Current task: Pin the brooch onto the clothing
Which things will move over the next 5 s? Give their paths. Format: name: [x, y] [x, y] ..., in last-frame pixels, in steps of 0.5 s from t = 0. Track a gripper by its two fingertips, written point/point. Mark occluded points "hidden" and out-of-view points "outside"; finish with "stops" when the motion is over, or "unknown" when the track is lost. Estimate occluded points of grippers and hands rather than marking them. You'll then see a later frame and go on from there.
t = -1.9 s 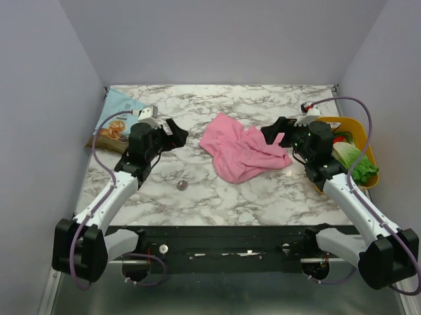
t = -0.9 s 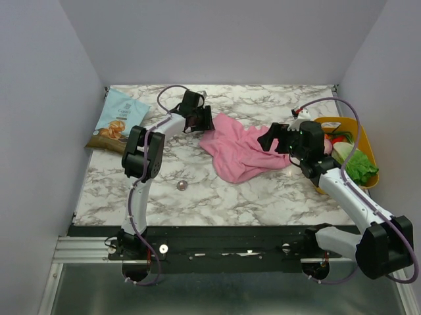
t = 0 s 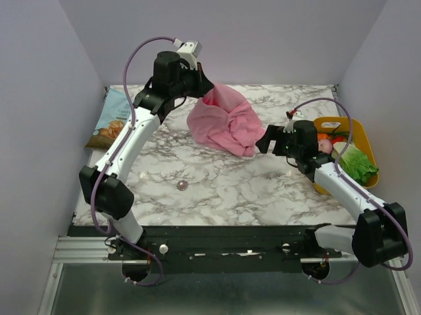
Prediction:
pink t-shirt: [225, 121] [221, 126] [217, 139] [218, 151] [217, 153] [227, 145] [238, 139] [240, 138] [231, 138] [234, 146] [238, 156]
robot's left gripper: [212, 85]/[212, 85] [201, 120]/[201, 120] [202, 107]/[202, 107] [208, 120]/[208, 120] [206, 123]/[206, 123] [203, 123]/[203, 123] [182, 104]/[182, 104] [180, 96]/[180, 96] [190, 57]/[190, 57] [213, 58]/[231, 59] [208, 124]/[226, 125]
robot's right gripper: [257, 143]/[276, 144] [246, 144]/[263, 146] [238, 129]/[255, 129] [231, 138]/[245, 136] [229, 144]/[243, 143] [244, 134]/[244, 134] [306, 92]/[306, 92] [338, 100]/[338, 100] [317, 113]/[317, 113] [293, 135]/[293, 135] [292, 142]/[292, 142]

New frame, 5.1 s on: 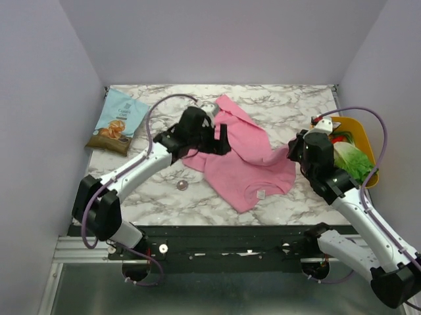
pink t-shirt: [239, 157] [239, 157] [239, 157] [235, 148] [236, 150] [232, 150] [231, 149] [235, 142] [256, 155] [252, 156] [252, 156]
robot's left gripper: [212, 144]/[230, 148] [236, 192]/[250, 202] [243, 205]/[244, 205] [221, 177]/[221, 177] [222, 165]/[222, 165] [225, 167]/[225, 167] [223, 169]/[223, 169] [213, 143]/[215, 144] [207, 118]/[222, 125] [247, 164]/[258, 166] [260, 183]/[269, 182]
robot's right gripper: [292, 142]/[292, 142] [291, 143]/[291, 143] [297, 142]/[297, 142] [296, 137]/[301, 139] [269, 138]/[287, 143] [270, 174]/[283, 178] [276, 180]/[276, 180] [297, 140]/[297, 140] [312, 129]/[312, 129] [308, 130]/[308, 130] [308, 131]/[308, 131]

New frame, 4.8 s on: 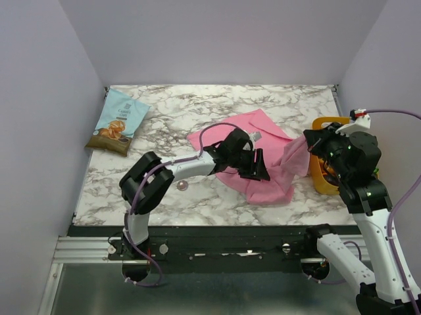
pink t-shirt: [252, 156] [252, 156] [252, 156] [252, 156] [252, 156] [252, 156] [252, 156] [252, 157] [250, 147] [246, 134] [247, 113]
robot's left gripper: [260, 178]/[269, 178] [266, 184]/[277, 183] [273, 190]/[273, 190] [249, 153]/[249, 153] [245, 156]/[257, 158] [261, 181]/[273, 183] [270, 185]/[282, 186] [277, 192]/[277, 192] [235, 136]/[235, 136] [199, 99]/[199, 99] [165, 66]/[165, 66]
robot's right gripper: [308, 130]/[308, 130] [308, 131]/[308, 131] [308, 131]/[308, 131] [310, 131]/[310, 131] [309, 131]/[309, 131] [309, 132]/[309, 132] [309, 132]/[309, 132] [311, 132]/[311, 132] [312, 132]/[312, 132] [317, 124]/[317, 124] [334, 104]/[334, 104]

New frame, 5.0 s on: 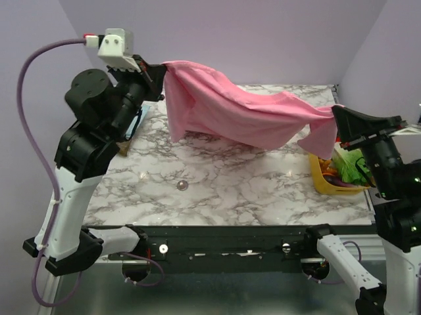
pink t-shirt: [247, 111] [244, 139] [233, 131] [225, 79] [231, 58] [230, 115] [228, 133] [228, 137] [229, 142] stops
robot's left gripper: [163, 65]/[163, 65] [130, 57]/[130, 57] [156, 44]/[156, 44] [136, 3]/[136, 3] [145, 22]/[145, 22] [174, 147]/[174, 147] [172, 157]/[172, 157] [171, 164]/[171, 164] [169, 181]/[176, 180] [168, 173]/[185, 170] [189, 163]/[207, 165]
robot's right gripper: [337, 104]/[337, 104] [386, 120]/[386, 120] [350, 85]/[350, 85] [320, 2]/[320, 2] [319, 14]/[319, 14] [293, 136]/[293, 136] [292, 154]/[292, 154] [287, 169]/[287, 169] [287, 175]/[293, 179] [280, 169]/[294, 175] [262, 173]/[278, 175]

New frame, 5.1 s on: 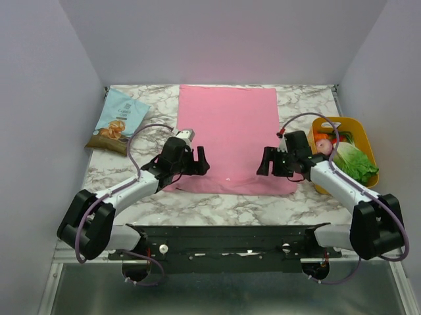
robot's left gripper: [191, 164]/[209, 166] [199, 168]/[210, 169] [201, 176]/[205, 176] [201, 178]/[203, 179] [200, 185]/[201, 186] [208, 179]/[208, 179] [208, 191]/[208, 191] [203, 199]/[203, 199] [167, 170]/[167, 170] [154, 180]/[154, 180] [148, 181]/[148, 181]
robot's right gripper: [258, 172]/[274, 174] [251, 177]/[264, 177] [253, 182]/[254, 182] [255, 187]/[256, 187] [254, 205]/[260, 205] [246, 199]/[260, 197] [242, 190]/[256, 188] [240, 189]/[253, 187] [239, 195]/[242, 194] [240, 197]/[240, 197] [240, 198]/[240, 198]

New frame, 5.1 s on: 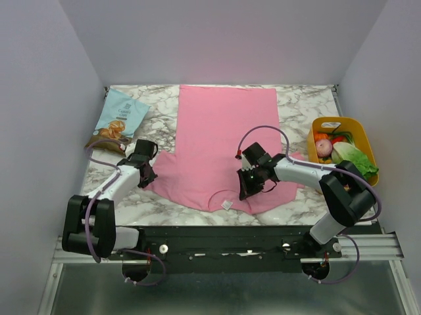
robot's left gripper: [147, 181]/[147, 181] [135, 184]/[148, 175] [143, 185]/[143, 185] [183, 147]/[183, 147] [205, 155]/[221, 153] [192, 178]/[192, 178] [188, 181]/[188, 181] [166, 189]/[166, 189] [163, 183]/[165, 183] [169, 180]/[174, 178] [176, 180]/[180, 179]
robot's right gripper: [240, 198]/[240, 198] [240, 191]/[241, 191] [243, 180]/[244, 180] [247, 179]/[247, 178] [251, 176]/[252, 176] [250, 180]/[250, 179] stops

